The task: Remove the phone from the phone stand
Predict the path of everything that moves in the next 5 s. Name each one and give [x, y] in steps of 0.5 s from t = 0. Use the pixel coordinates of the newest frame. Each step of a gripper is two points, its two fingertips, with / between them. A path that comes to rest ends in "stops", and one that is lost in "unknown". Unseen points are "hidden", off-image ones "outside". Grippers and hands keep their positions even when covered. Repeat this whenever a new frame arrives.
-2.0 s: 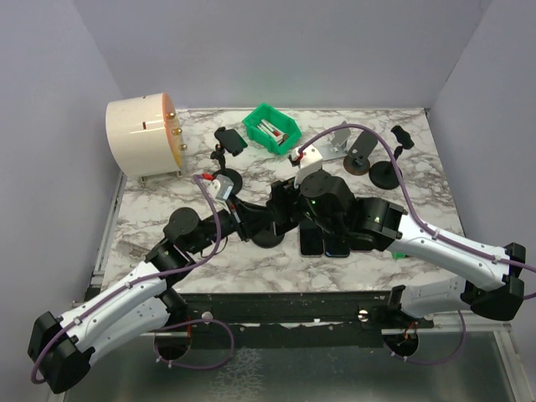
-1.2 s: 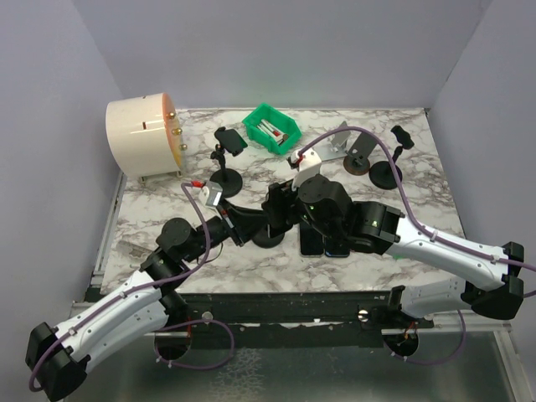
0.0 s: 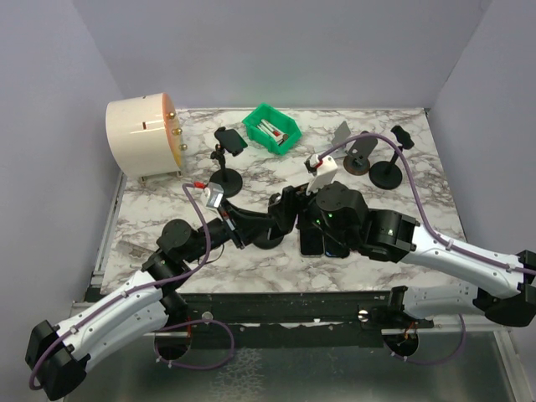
robot's right gripper: [273, 205]/[297, 196] [270, 203]/[295, 194] [269, 202]/[293, 193] [264, 205]/[291, 194] [265, 204]/[292, 194] [289, 226]/[313, 210] [279, 234]/[301, 214] [272, 234]/[295, 216] [264, 234]/[289, 217] stops

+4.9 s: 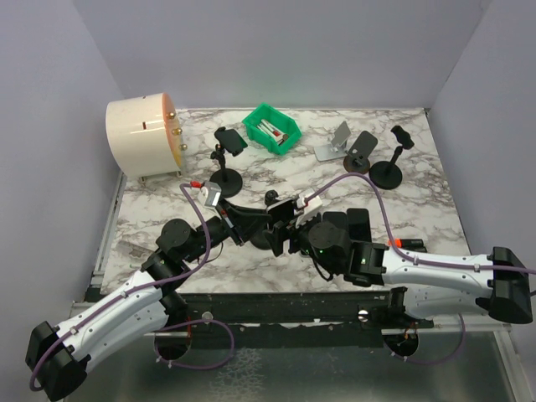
black phone with silver edge: [281, 223] [282, 223] [285, 223] [286, 225] [286, 226] [286, 229] [291, 230] [292, 219] [290, 202] [289, 193] [289, 195]
robot's left gripper: [267, 211]/[269, 213] [267, 211]/[269, 214] [267, 214]/[269, 216] [268, 215]/[270, 217] [264, 211]/[272, 221] [263, 213]/[271, 223] [259, 210]/[269, 224] [254, 186]/[268, 203] [266, 180]/[279, 194] [279, 180]/[284, 185] [284, 182]/[284, 183]
robot's right gripper: [265, 231]/[287, 218] [268, 232]/[289, 219] [273, 238]/[292, 225] [277, 243]/[294, 229] [275, 244]/[292, 230] [277, 245]/[293, 232] [281, 248]/[295, 233] [282, 228]/[299, 209] [278, 217]/[299, 200] stops

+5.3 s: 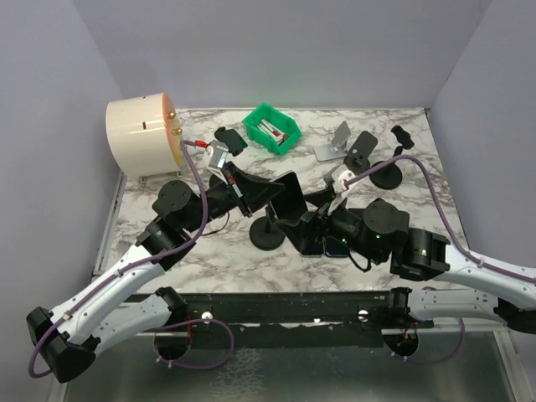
black phone with silver edge: [289, 198] [281, 210] [275, 222] [275, 232] [284, 235] [300, 231] [316, 228] [307, 232] [289, 231] [280, 235] [279, 237]
black round-base stand with wide clamp: [270, 220] [270, 221] [270, 222] [270, 222] [270, 222] [269, 221] [269, 220] [248, 216] [228, 210] stops
robot's left gripper: [283, 183]/[283, 183] [279, 185]/[279, 185] [266, 206]/[266, 206] [264, 212]/[264, 213] [252, 194]/[257, 227] [260, 201]/[277, 216] [269, 198]/[277, 203] [254, 197]/[258, 200] [222, 190]/[228, 192] [219, 192]/[225, 195] [218, 195]/[223, 198]
robot's right gripper: [277, 220]/[303, 195] [305, 242]/[318, 210] [301, 245]/[311, 213] [279, 248]/[281, 237] [301, 238]/[301, 237] [340, 224]/[340, 223] [332, 232]/[332, 231] [312, 238]/[313, 237] [293, 236]/[294, 236] [281, 240]/[281, 240] [278, 243]/[280, 244]

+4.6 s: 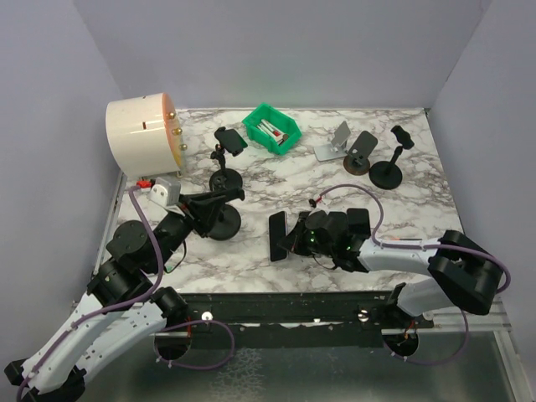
black round-base stand with wide clamp: [224, 210] [225, 212] [225, 214] [225, 216] [244, 206] [275, 188] [301, 165] [307, 162] [314, 159] [317, 157] [317, 157]
robot's left gripper: [219, 193]/[225, 195] [218, 196]/[223, 198] [219, 197]/[224, 200] [222, 197]/[228, 200] [234, 190]/[240, 192] [281, 157]/[286, 159] [311, 135]/[317, 136] [325, 125]/[329, 126] [325, 127]/[330, 128] [320, 125]/[335, 129] [271, 116]/[300, 127]
robot's right gripper: [280, 243]/[281, 243] [277, 243]/[281, 245] [278, 243]/[287, 246] [281, 240]/[292, 243] [291, 231]/[302, 231] [309, 230]/[318, 227] [317, 235]/[326, 231] [334, 229]/[342, 225] stops

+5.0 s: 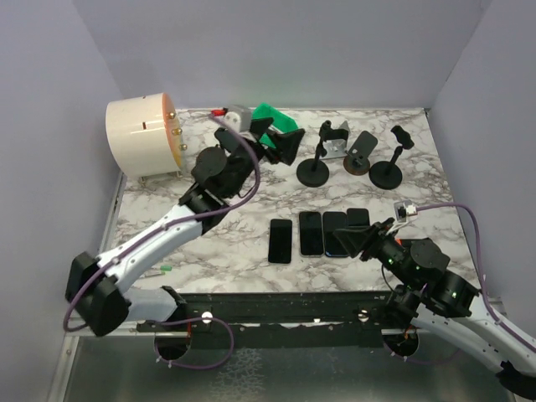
black phone: [232, 142] [232, 142] [232, 142] [232, 142] [232, 142] [233, 145] [231, 159] [245, 182] [260, 205] [260, 209] [258, 210]
black round-base phone stand: [225, 165] [225, 165] [225, 165] [225, 165] [225, 165] [223, 167] [217, 181] [233, 200] [249, 220] stops
robot's left gripper: [272, 117]/[302, 127] [212, 149]/[240, 137] [215, 149]/[230, 139] [219, 141]/[224, 139] [220, 142]/[229, 137] [226, 140]/[227, 139] [221, 150]/[222, 150] [238, 174]/[238, 174] [247, 198]/[247, 198] stops
robot's right gripper: [336, 230]/[344, 227] [321, 229]/[331, 227] [321, 228]/[331, 226] [323, 228]/[332, 226] [324, 228]/[333, 226] [326, 228]/[335, 226] [327, 224]/[337, 220] [311, 225]/[320, 218] [295, 237]/[304, 225] [282, 233]/[296, 212] [270, 231]/[282, 203]

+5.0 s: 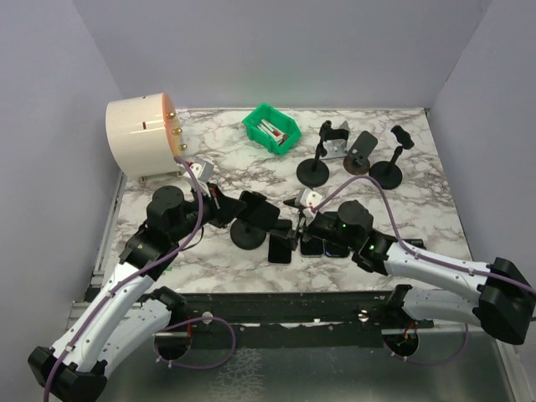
black phone: [258, 210] [257, 208] [258, 207] [258, 207] [257, 205] [256, 201] [255, 197] stops
robot's left gripper: [244, 201]/[245, 202] [245, 198]/[245, 198] [246, 198]/[246, 198] [245, 196]/[247, 197] [228, 185]/[243, 191] [223, 199]/[237, 204] [235, 204]/[247, 208] [238, 204]/[247, 207] [240, 203]/[249, 206] stops
robot's right gripper: [270, 231]/[282, 203] [262, 229]/[274, 201] [258, 231]/[269, 204] [252, 227]/[263, 204] [253, 224]/[264, 204] [252, 220]/[267, 203] [250, 219]/[266, 204] stops

